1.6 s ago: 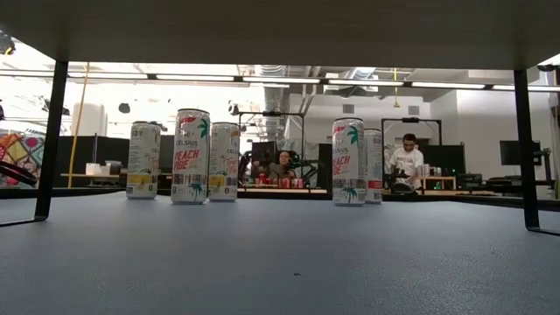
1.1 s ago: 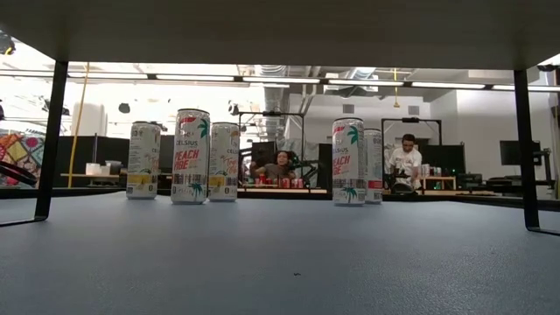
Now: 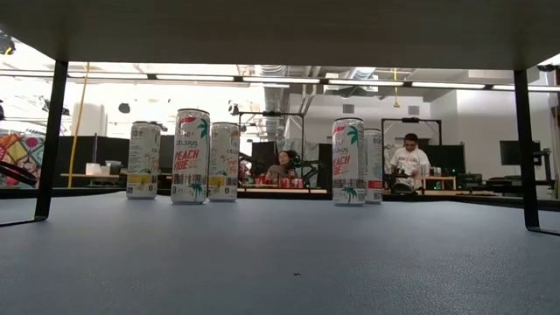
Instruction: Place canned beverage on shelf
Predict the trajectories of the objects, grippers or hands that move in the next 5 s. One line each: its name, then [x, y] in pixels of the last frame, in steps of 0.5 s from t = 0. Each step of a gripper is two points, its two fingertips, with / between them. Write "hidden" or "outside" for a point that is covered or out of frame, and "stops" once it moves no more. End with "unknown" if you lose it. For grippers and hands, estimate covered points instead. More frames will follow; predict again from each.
left gripper: outside outside outside outside outside [104, 66]/[141, 80] [96, 90]/[133, 98] [107, 86]/[146, 96] [96, 126]/[138, 132] [95, 147]/[139, 152] [99, 175]/[140, 175]

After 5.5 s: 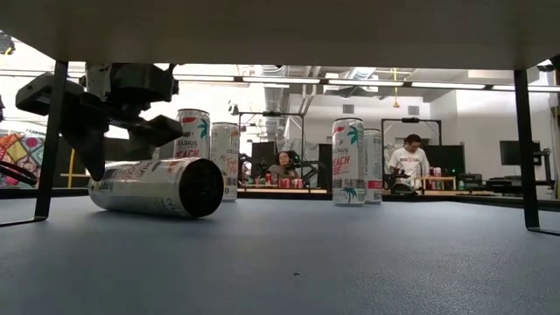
white Celsius Peach Vibe can: [156, 187] [157, 182] [159, 180] [159, 183] [160, 186] [160, 186] [161, 186] [162, 179] [168, 132] [152, 60] hidden
left gripper: [97, 181]/[141, 180] [103, 169]/[137, 168] [109, 162]/[137, 161] [118, 164]/[144, 160] [127, 165]/[151, 159] [124, 173]/[151, 167] [112, 205]/[139, 196] [116, 198]/[136, 190] [130, 158]/[148, 150] [152, 88]/[164, 86] outside

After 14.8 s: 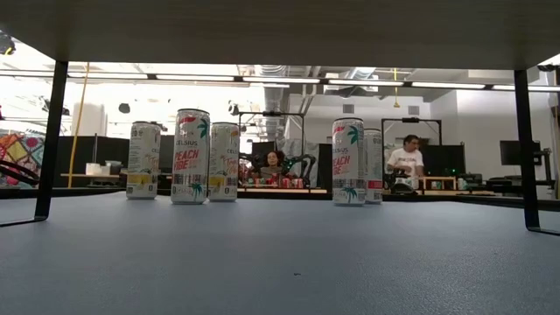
right gripper: outside outside outside outside [226, 62]/[241, 71] [220, 96]/[235, 103] [217, 113]/[236, 117] [216, 120]/[237, 123] [215, 123]/[236, 125] stops

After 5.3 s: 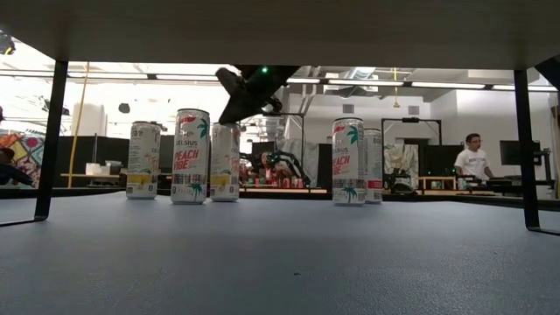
white and yellow Celsius Tropical can: [226, 162] [226, 162] [224, 162] [224, 162] [224, 162] [224, 162] [225, 162] [243, 136] [262, 111] hidden hidden
right gripper: [220, 123]/[230, 123] [209, 122]/[227, 123] [207, 115]/[231, 116] [214, 112]/[235, 112] [213, 112]/[235, 114] [213, 136]/[238, 134] [213, 142]/[238, 139] outside outside outside outside

